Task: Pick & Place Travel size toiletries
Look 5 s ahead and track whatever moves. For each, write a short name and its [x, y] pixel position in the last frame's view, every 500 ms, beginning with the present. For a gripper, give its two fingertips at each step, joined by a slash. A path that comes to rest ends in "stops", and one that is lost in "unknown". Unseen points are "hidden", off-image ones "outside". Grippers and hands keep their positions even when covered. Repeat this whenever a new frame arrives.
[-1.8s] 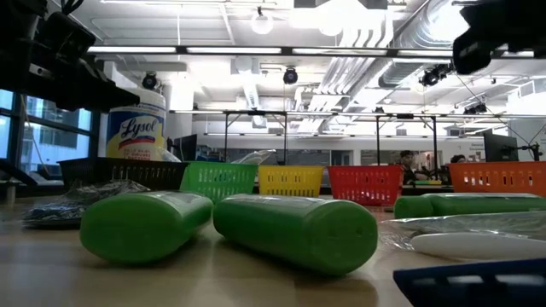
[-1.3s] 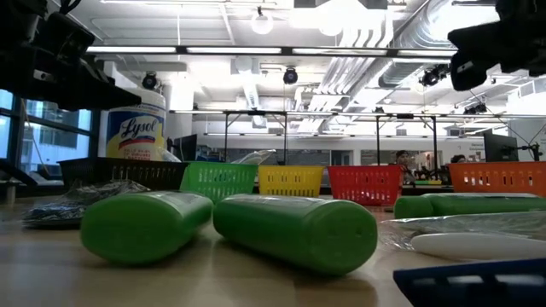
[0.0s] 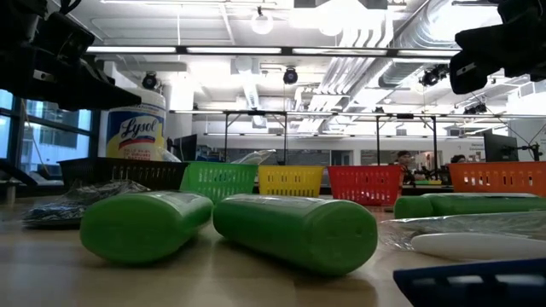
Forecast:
black item in clear plastic bag: [85, 207] [85, 207] [85, 207] [85, 207] [85, 207] [85, 207] [85, 207] [85, 207] [85, 207] [93, 209] [125, 176]
robot's left gripper: [135, 107]/[135, 107] [135, 107]/[135, 107] [135, 107]/[135, 107] [133, 104]/[133, 104] [135, 94]/[135, 94] [137, 65]/[137, 65] [178, 101]/[170, 97] [156, 151]/[131, 147] [155, 164]/[128, 162] [151, 188]/[124, 190] [138, 189]/[136, 189]
robot's right gripper: [459, 35]/[459, 35] [460, 33]/[459, 33] [459, 33]/[459, 33] [459, 33]/[459, 34] [459, 34]/[459, 34] [458, 34]/[458, 34] [459, 37]/[459, 37] [459, 43]/[459, 44] [459, 48]/[459, 48] stops

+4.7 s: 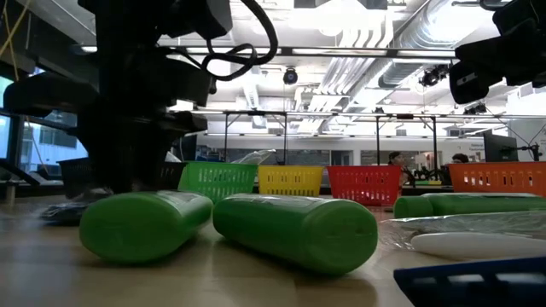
black item in clear plastic bag: [96, 209] [144, 155] [172, 97] [172, 48] [184, 52] [196, 40] [205, 26] [251, 34] [302, 55] [306, 57] [309, 60]
robot's left gripper: [148, 188]/[130, 190] [155, 170]/[155, 170] [202, 51]/[202, 51] [175, 45]/[175, 45] [172, 59]/[172, 59] [186, 53]/[186, 53] [192, 26]/[192, 26] [237, 29]/[237, 29] [279, 44]/[279, 44] [290, 45]/[290, 45] [290, 45]/[290, 45]
robot's right gripper: [459, 50]/[459, 51] [459, 51]/[459, 51] [460, 50]/[460, 50] [462, 50]/[462, 50] [462, 52]/[462, 52] [462, 51]/[462, 51] [460, 52]/[460, 52] [451, 38]/[451, 39] [421, 31]/[408, 45] [362, 19]/[355, 39] [310, 28]/[312, 49]

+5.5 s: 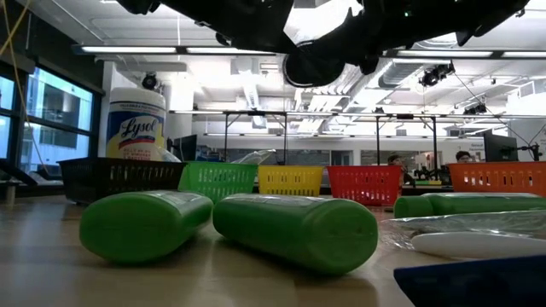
black item in clear plastic bag: [313, 63] [314, 62] [338, 22] [377, 5] [403, 24] [428, 43] [444, 54] [443, 59] [454, 77] [488, 107] [499, 133]
robot's left gripper: [289, 49]/[289, 49] [283, 42]/[285, 44] [206, 1]/[207, 5] [200, 31]/[200, 31] [156, 44]/[156, 44] [148, 53]/[148, 53] [143, 73]/[143, 73] [143, 72]/[143, 72] [143, 73]/[143, 73] [142, 76]/[142, 76] [140, 81]/[140, 81]
robot's right gripper: [307, 46]/[307, 49] [307, 46]/[307, 47] [334, 7]/[334, 9] outside outside [459, 6]/[456, 9] [448, 47]/[446, 49] [433, 35]/[432, 37] [441, 61]/[440, 62] [471, 105]/[469, 106] [479, 139]/[477, 139]

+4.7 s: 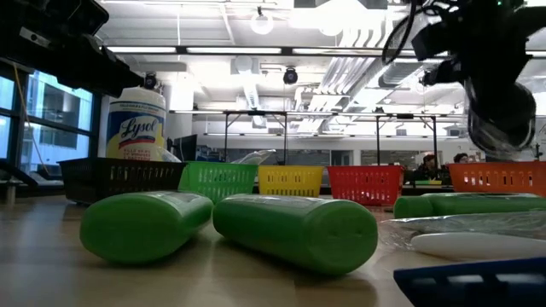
black item in clear plastic bag: [501, 119] [498, 143] [496, 166] [495, 180] stops
robot's left gripper: [142, 77]/[142, 77] [140, 81]/[140, 81] [143, 82]/[143, 82] [143, 83]/[143, 83] [146, 67]/[146, 67] [145, 64]/[145, 64] [145, 65]/[145, 65] [149, 68]/[149, 68] [145, 56]/[145, 56] [136, 35]/[136, 35] [137, 48]/[137, 48]
robot's right gripper: [486, 120]/[484, 121] [477, 144]/[475, 144] [483, 144]/[469, 142] [484, 139]/[469, 133] [405, 5]/[401, 10] outside outside outside outside [473, 3]/[472, 4] [471, 7]/[471, 8]

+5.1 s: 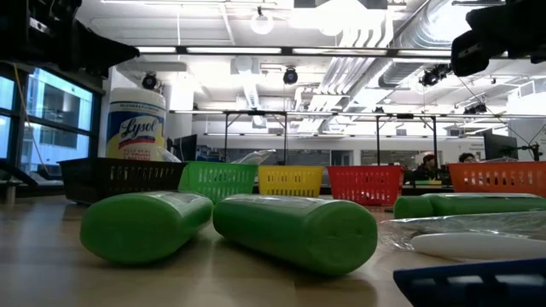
robot's left gripper: [136, 51]/[136, 51] [135, 66]/[135, 66] [132, 69]/[132, 69] [131, 74]/[131, 74] [131, 74]/[131, 74] [130, 76]/[130, 76] [130, 79]/[130, 79] [133, 62]/[133, 62] [136, 67]/[136, 67] [138, 64]/[138, 64] [139, 61]/[139, 61]
robot's right gripper: [471, 12]/[471, 13] [471, 15]/[471, 15] [471, 29]/[471, 29] [472, 31]/[471, 31] [472, 31]/[471, 31] [468, 36]/[468, 37] [468, 36]/[468, 37] [442, 37]/[441, 37] [423, 33]/[423, 33] [422, 17]/[422, 17] [373, 25]/[373, 25]

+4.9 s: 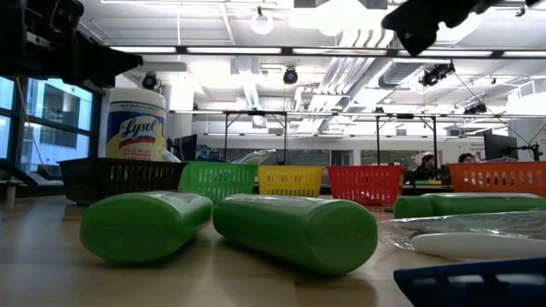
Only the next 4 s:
green shampoo bottle: [472, 208] [472, 208] [472, 208] [472, 208] [464, 205] [416, 94] [426, 26] [453, 19] [451, 22]
robot's right gripper: [383, 22]/[383, 22] [403, 42]/[391, 56] [490, 159]/[435, 167] [503, 226]/[442, 217] [487, 234]/[454, 229] [414, 104]/[395, 109] [425, 25]/[409, 37] [454, 7]/[436, 20] [451, 26]/[434, 37]

